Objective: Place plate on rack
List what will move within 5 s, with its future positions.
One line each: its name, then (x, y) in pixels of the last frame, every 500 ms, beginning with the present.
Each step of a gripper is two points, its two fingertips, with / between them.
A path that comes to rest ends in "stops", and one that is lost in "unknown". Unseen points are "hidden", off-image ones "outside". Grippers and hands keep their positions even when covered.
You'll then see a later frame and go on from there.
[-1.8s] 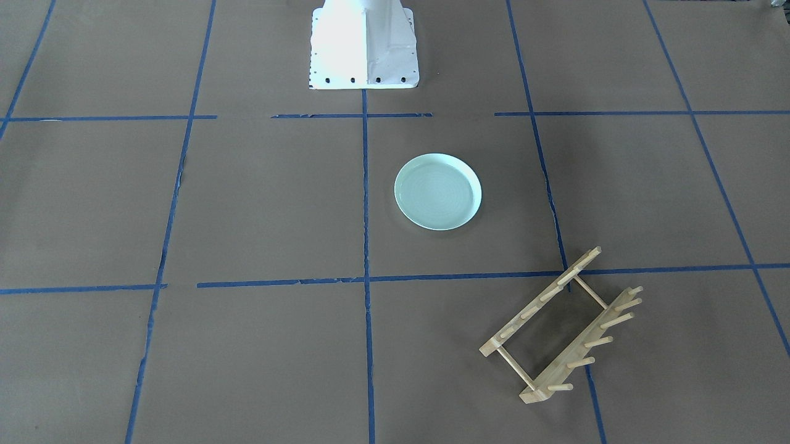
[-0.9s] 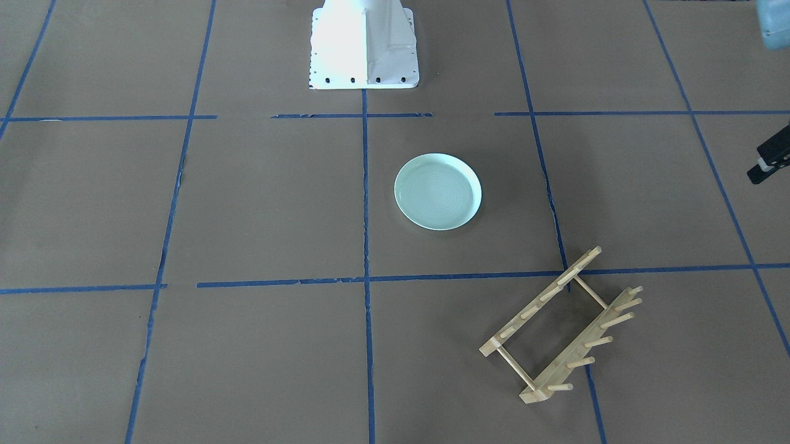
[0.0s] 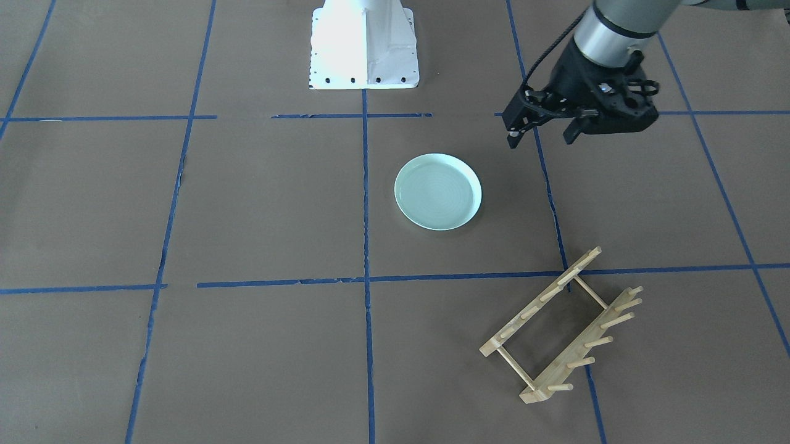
pale green plate: (438, 192) (438, 192) (438, 192) (438, 192) (438, 192) (438, 192) (439, 191) (441, 190) (462, 167) (544, 158) (614, 160)
robot's left gripper: (564, 142)/(512, 145) (499, 145)/(450, 149) (468, 160)/(423, 166) (444, 178)/(402, 184) (429, 189)/(389, 195) (422, 197)/(386, 202) (416, 199)/(389, 203) (402, 198)/(400, 199) (417, 167)/(415, 168) (489, 151)/(488, 151) (579, 137)/(577, 137)

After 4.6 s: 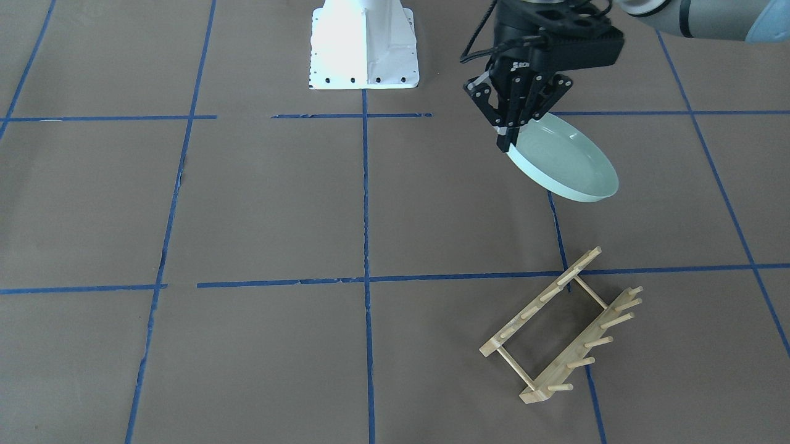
pale green plate: (562, 157) (626, 161) (691, 165) (701, 180) (700, 198) (646, 216) (621, 252) (601, 291) (587, 316) (579, 324) (573, 331)
robot's left gripper: (506, 150)/(504, 150) (595, 134)/(593, 133) (680, 134)/(679, 133) (698, 141)/(698, 140) (723, 160)/(723, 158) (670, 175)/(671, 174) (636, 244)/(637, 243) (619, 286)/(620, 285) (608, 305)/(609, 304) (601, 316)/(601, 316) (588, 321)/(588, 321)

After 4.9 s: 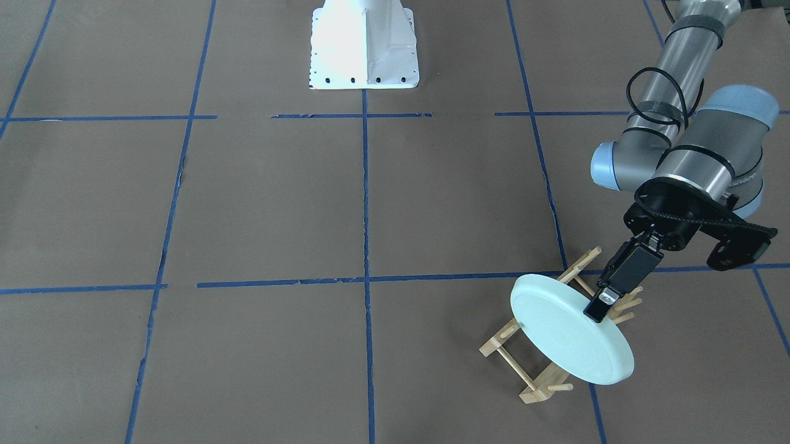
pale green plate: (573, 329) (573, 335) (564, 341) (554, 346) stops
robot's left gripper: (590, 320)/(590, 319) (589, 328)/(589, 328) (584, 335)/(584, 335) (578, 336)/(581, 335) (583, 331)/(586, 329) (612, 325)/(593, 319) (681, 278)/(639, 268) (765, 256)/(700, 250) outside/(785, 232) outside outside

